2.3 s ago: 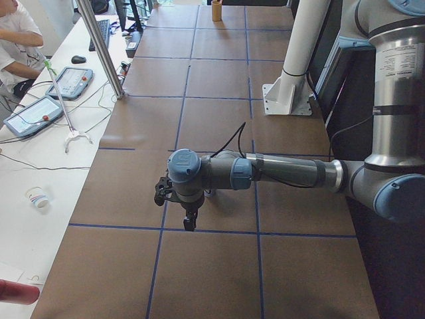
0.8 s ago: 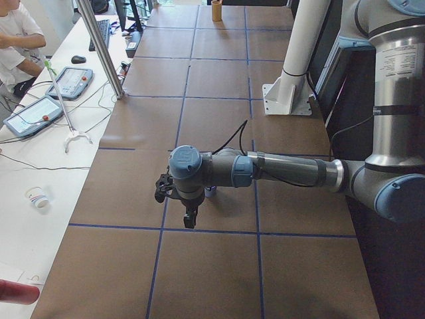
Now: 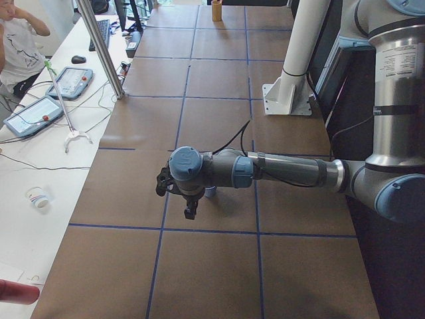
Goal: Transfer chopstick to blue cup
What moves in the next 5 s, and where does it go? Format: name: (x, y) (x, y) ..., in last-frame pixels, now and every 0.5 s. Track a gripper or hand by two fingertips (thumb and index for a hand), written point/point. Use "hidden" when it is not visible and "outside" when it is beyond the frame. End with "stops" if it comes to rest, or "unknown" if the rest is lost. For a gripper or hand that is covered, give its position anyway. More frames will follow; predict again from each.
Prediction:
blue cup: (211, 189) (211, 189) (211, 189) (211, 189) (204, 172) (200, 152) (205, 127) (210, 102) (214, 88) stops
hand on the left: (2, 24)/(1, 19) (7, 27)/(5, 22) (11, 30)/(9, 25) (16, 32)/(12, 28) (17, 25)/(18, 21) (18, 19)/(22, 15) (20, 19)/(25, 15) (22, 20)/(27, 16) (22, 21)/(28, 17) (21, 22)/(26, 17) (19, 24)/(24, 19)
hand on the right: (15, 13)/(11, 9) (26, 27)/(24, 25) (37, 40)/(37, 41) (48, 53)/(49, 57) (51, 54)/(53, 58) stops
robot's left gripper: (194, 213)/(199, 189) (196, 204)/(201, 182) (200, 199)/(205, 179) (204, 197)/(207, 180) (206, 188)/(206, 186) (196, 148)/(197, 147) (208, 98)/(208, 98) (214, 88)/(214, 87) (217, 91)/(217, 90) stops

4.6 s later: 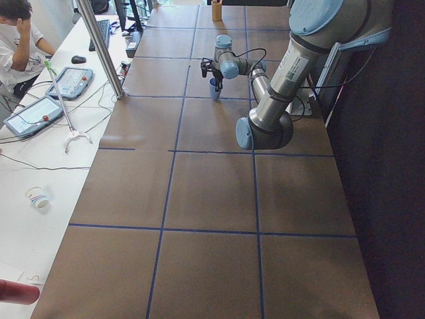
hand on the left: (20, 22)/(25, 17) (18, 24)/(24, 20) (20, 28)/(26, 24) (30, 36)/(36, 34) (40, 44)/(46, 45) (48, 50)/(53, 53) (48, 49)/(53, 52) (48, 49)/(53, 52) (46, 53)/(51, 55) (43, 60)/(48, 61) (40, 71)/(44, 73)
robot's left gripper: (218, 92)/(218, 91) (218, 92)/(217, 91) (218, 94)/(217, 87) (218, 87)/(216, 74) (218, 95)/(216, 81) (215, 100)/(214, 86) stops
robot's right gripper: (220, 3)/outside (220, 3)/outside (220, 3)/outside (219, 2)/outside outside outside outside outside outside outside outside

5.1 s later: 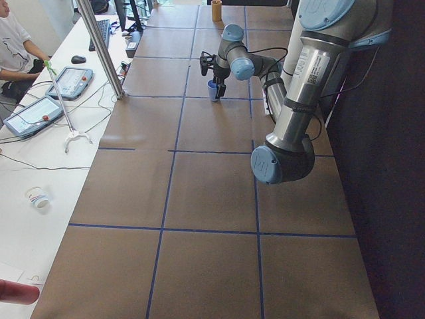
pink chopstick: hidden hidden hidden (203, 16) (205, 24) (208, 37) (211, 50) (212, 63) (211, 75) stops
robot's left gripper: (217, 98)/(215, 84) (217, 98)/(214, 84) (217, 98)/(214, 84) (217, 99)/(214, 85) (215, 100)/(213, 86) (215, 100)/(213, 86) (215, 100)/(213, 86) (215, 100)/(213, 86) (215, 100)/(213, 86) (213, 107)/(213, 94) (201, 127)/(206, 112)
robot's right gripper: outside outside outside outside (212, 14)/(213, 14) (218, 38)/(219, 37) (217, 49)/(218, 49) (216, 63)/(217, 63) (210, 70)/(216, 68) (204, 42)/(213, 41) (208, 24)/(214, 22)

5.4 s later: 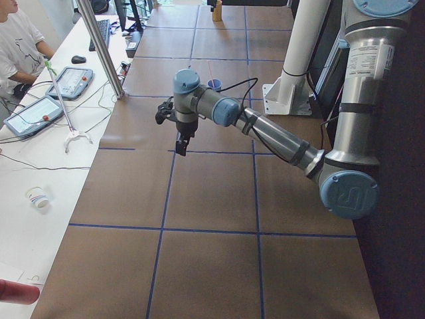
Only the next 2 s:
hand on the left: (37, 78)/(42, 80) (52, 54)/(56, 54) (63, 40)/(68, 38) (69, 47)/(74, 47) (74, 54)/(80, 55)
robot's left gripper: (183, 156)/(191, 139) (152, 209)/(165, 188) (157, 221)/(168, 198) (184, 221)/(190, 197) (192, 222)/(196, 198)
robot's right gripper: (213, 12)/(215, 8) outside outside outside outside

